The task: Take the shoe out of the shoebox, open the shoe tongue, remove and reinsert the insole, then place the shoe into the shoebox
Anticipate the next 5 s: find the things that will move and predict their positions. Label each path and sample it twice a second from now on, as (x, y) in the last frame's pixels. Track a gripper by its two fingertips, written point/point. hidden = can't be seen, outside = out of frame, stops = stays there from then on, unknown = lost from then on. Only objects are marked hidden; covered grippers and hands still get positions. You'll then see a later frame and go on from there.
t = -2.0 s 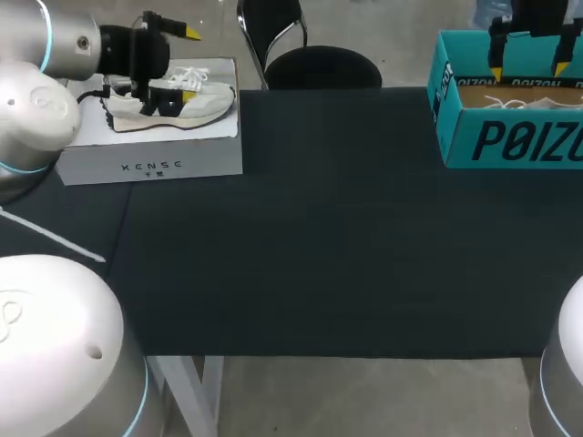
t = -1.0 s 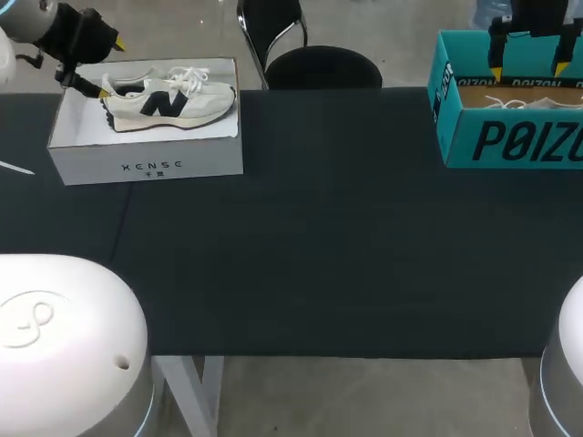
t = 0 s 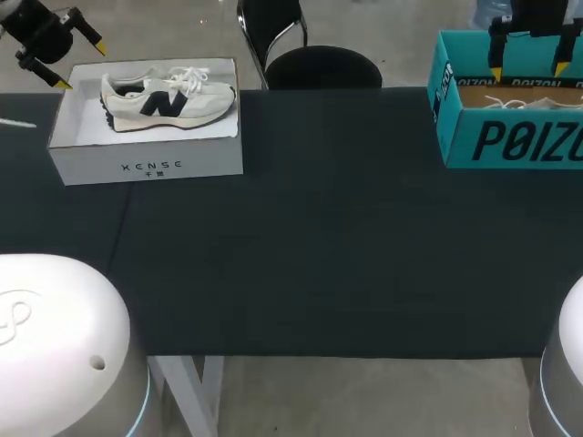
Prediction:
white sneaker with black logo: (168, 100) (168, 100) (168, 100) (168, 100) (168, 100) (168, 100) (168, 100) (170, 100) (172, 87) (172, 60) (172, 35)
robot's left gripper: (103, 58)/(73, 90) (99, 52)/(60, 67) (83, 57)/(44, 61) (98, 61)/(61, 65) (113, 74)/(76, 79) (117, 86)/(80, 91) (122, 89)/(86, 95) (123, 93)/(100, 97) (114, 92)/(108, 93) (110, 74)/(105, 75) (110, 36)/(105, 37)

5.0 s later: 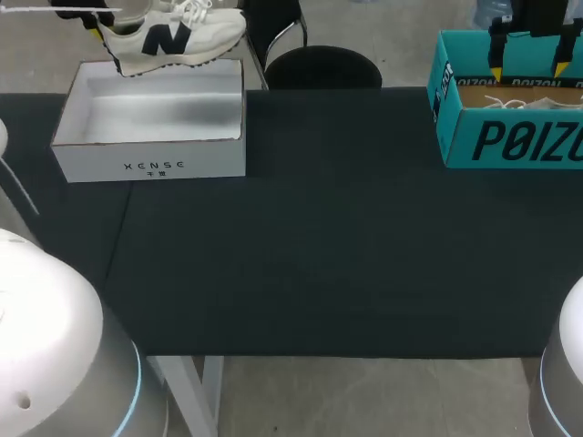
white sneaker with black logo: (171, 36) (195, 42) (232, 114) (258, 150) (279, 172) (291, 188) (303, 204) (318, 221) (336, 238) (353, 255) (360, 262)
robot's left gripper: (110, 38)/(104, 39) (123, 35)/(117, 36) (155, 105)/(149, 105) (175, 146)/(168, 145) (196, 153)/(190, 152) (209, 159)/(202, 158) (218, 188)/(211, 187) (236, 212)/(229, 211) (264, 230)/(257, 229) (280, 245)/(274, 244) (296, 248)/(275, 248)

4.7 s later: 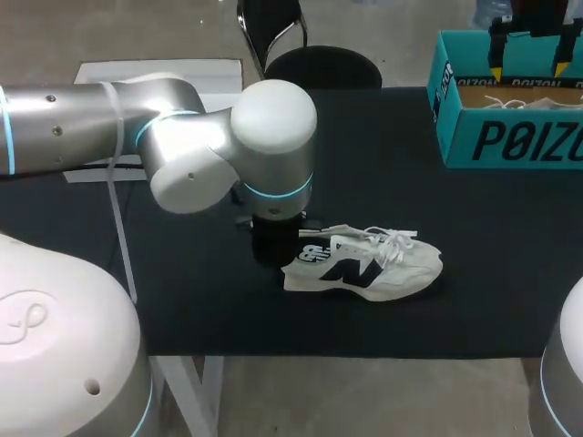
robot's left gripper: (282, 248)/(275, 248) (304, 237)/(269, 238) (277, 191)/(232, 207) (228, 172)/(190, 203) (216, 168)/(188, 207) (214, 182)/(189, 222) (222, 219)/(209, 257) (249, 223)/(233, 261) (245, 220)/(229, 256) (243, 229)/(228, 264) (267, 234)/(255, 270)

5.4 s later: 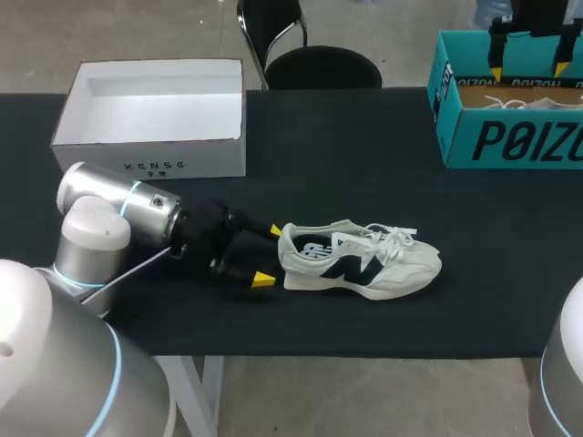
robot's left gripper: (284, 244)/(272, 280) (296, 250)/(286, 285) (299, 249)/(292, 285) stops
robot's right gripper: (500, 79)/(550, 75) (500, 79)/(550, 75) (500, 79)/(550, 75) (500, 79)/(550, 75) (500, 79)/(550, 75) (494, 82)/(544, 80) (438, 102)/(487, 102) (413, 123)/(459, 129) (415, 123)/(462, 132) (377, 179)/(429, 181) (353, 212)/(406, 212)

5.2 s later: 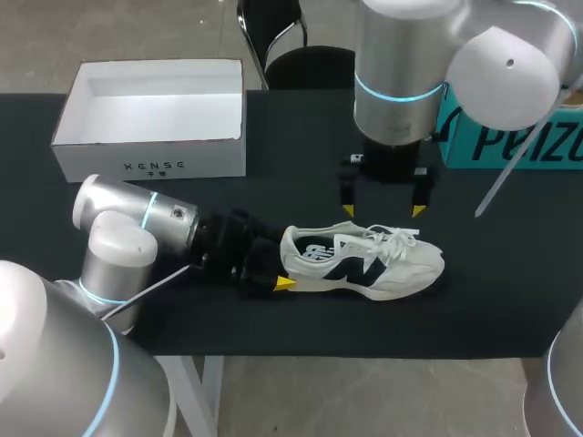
robot's right gripper: (355, 212)/(408, 213) (345, 228)/(398, 231) (327, 262)/(378, 269) (324, 244)/(374, 246) (327, 242)/(376, 241) (331, 241)/(380, 239) (336, 239)/(384, 237) (335, 241)/(383, 237) (326, 244)/(374, 239) (323, 249)/(370, 242) (325, 246)/(362, 239)

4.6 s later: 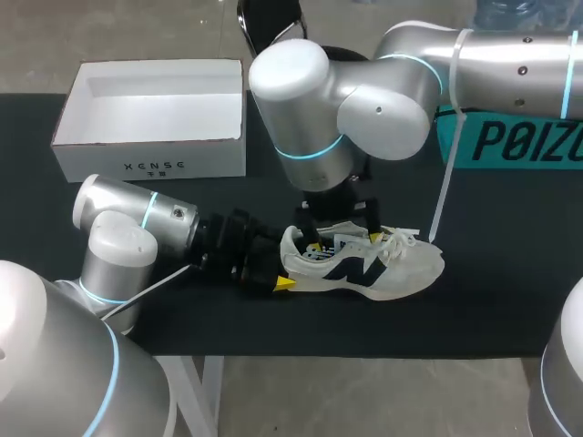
robot's right gripper: (323, 249)/(369, 241) (329, 246)/(359, 241) (346, 247)/(348, 247) (356, 239)/(357, 239) (379, 232)/(380, 232) (408, 229)/(409, 229) (412, 227)/(421, 228) (388, 221)/(434, 227) (402, 222)/(423, 225) (412, 220)/(420, 221) (366, 212)/(413, 212)

